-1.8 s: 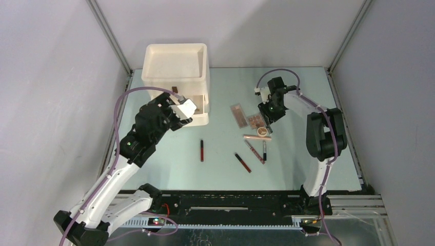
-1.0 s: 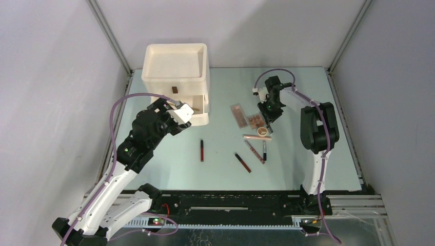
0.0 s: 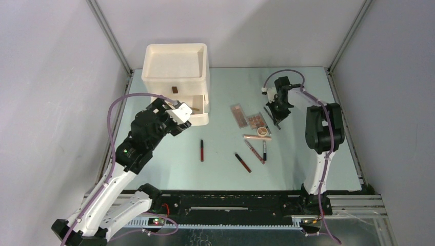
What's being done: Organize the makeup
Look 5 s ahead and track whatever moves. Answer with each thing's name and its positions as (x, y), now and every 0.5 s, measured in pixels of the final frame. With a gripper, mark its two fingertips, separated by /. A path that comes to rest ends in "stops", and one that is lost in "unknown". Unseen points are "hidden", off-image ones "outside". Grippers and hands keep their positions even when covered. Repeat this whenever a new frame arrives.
dark makeup pencil: (272, 118) (255, 101) (240, 98) (234, 110) (237, 108) (235, 108) (227, 107) hidden hidden hidden hidden
robot's left gripper: (165, 100)/(181, 116) (190, 99)/(206, 115) (224, 91)/(230, 106) (231, 92)/(233, 105) (232, 97)/(234, 112) (238, 106)/(238, 117) (237, 109)/(237, 109) (193, 90)/(193, 90) (176, 98)/(177, 99) (176, 105)/(177, 108) (169, 93)/(175, 107)
robot's right gripper: (277, 123)/(277, 123) (269, 86)/(269, 86) (239, 113)/(239, 113) (236, 120)/(236, 120) (244, 116)/(244, 116) (236, 117)/(236, 117) (239, 127)/(235, 111) (255, 128)/(257, 109) (256, 135)/(261, 119) (257, 129)/(267, 118) (263, 126)/(275, 118)

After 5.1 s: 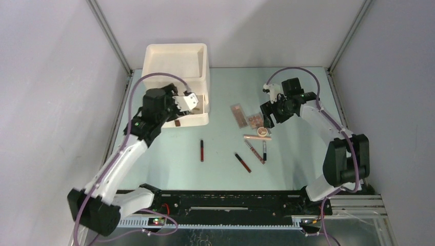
silver-grey makeup pencil: (266, 124) (266, 124) (266, 124) (268, 122) (270, 120) (271, 96) (240, 95) (228, 114) (229, 115) (208, 108) hidden
robot's left gripper: (164, 90)/(174, 106) (159, 98)/(177, 114) (161, 100)/(180, 116) (162, 100)/(180, 116) (162, 100)/(180, 116) (176, 102)/(193, 118) (216, 92)/(225, 110) (234, 98)/(237, 110) (232, 108)/(232, 108) (214, 104)/(214, 104) (186, 104)/(186, 104)
robot's right gripper: (265, 126)/(277, 119) (269, 128)/(277, 123) (270, 131)/(277, 127) (268, 132)/(275, 127) (272, 129)/(273, 129) (275, 106)/(275, 105) (245, 107)/(245, 107) (234, 124)/(234, 124) (236, 125)/(235, 123) (255, 122)/(259, 104) (262, 135)/(270, 121)

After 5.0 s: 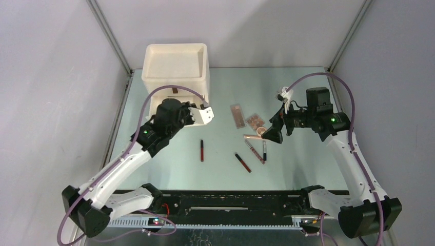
robot's left gripper: (185, 105)/(185, 105) (179, 105)/(179, 106) (177, 102)/(180, 113) (167, 97)/(178, 116) (170, 122)/(187, 136) (169, 122)/(187, 131) (169, 126)/(187, 132) (171, 123)/(186, 126) (176, 124)/(184, 125) (179, 120)/(180, 120) (179, 114)/(179, 114)

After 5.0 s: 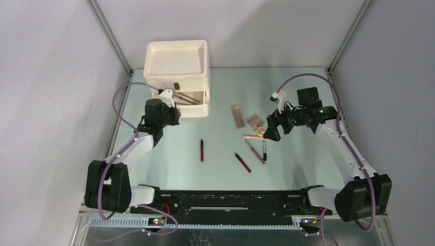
robot's left gripper: (179, 113)/(179, 113) (176, 99)/(183, 99) (175, 92)/(185, 93) (174, 100)/(186, 101) (178, 106)/(190, 107) (179, 100)/(192, 100) (177, 94)/(193, 96) (169, 90)/(187, 92) (168, 89)/(185, 90) (172, 86)/(185, 87) (174, 88)/(183, 89)

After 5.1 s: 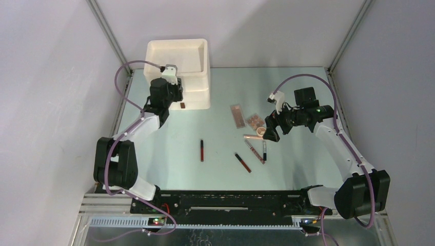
robot's left gripper: (175, 88)/(182, 88) (177, 87)/(177, 87) (176, 82)/(176, 82) (174, 82)/(180, 82) (174, 87)/(184, 88) (175, 88)/(184, 89) (176, 87)/(181, 88) (178, 87)/(178, 87) (179, 86)/(179, 86) (177, 80)/(177, 80) (175, 85)/(183, 86)

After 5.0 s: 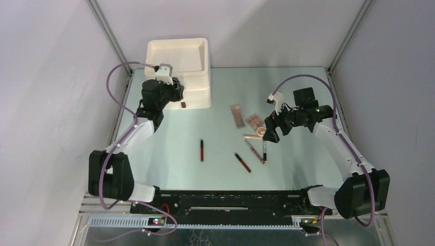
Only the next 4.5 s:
white drawer with brown handle: (178, 77) (178, 77) (178, 77) (178, 77) (178, 77) (177, 84) (177, 92) stops
robot's left gripper: (175, 86)/(183, 87) (173, 86)/(183, 87) (174, 85)/(181, 86) (177, 83)/(180, 83) (179, 83)/(179, 83) (177, 93)/(177, 93) (175, 105)/(176, 105) (167, 105)/(185, 112) (172, 111)/(189, 123) (171, 113)/(188, 124)
robot's right gripper: (263, 138)/(272, 126) (263, 138)/(272, 126) (263, 138)/(272, 126) (263, 138)/(272, 126) (263, 138)/(272, 126) (263, 139)/(272, 126) (263, 139)/(272, 126) (263, 138)/(273, 126) (259, 141)/(270, 129) (261, 145)/(271, 135)

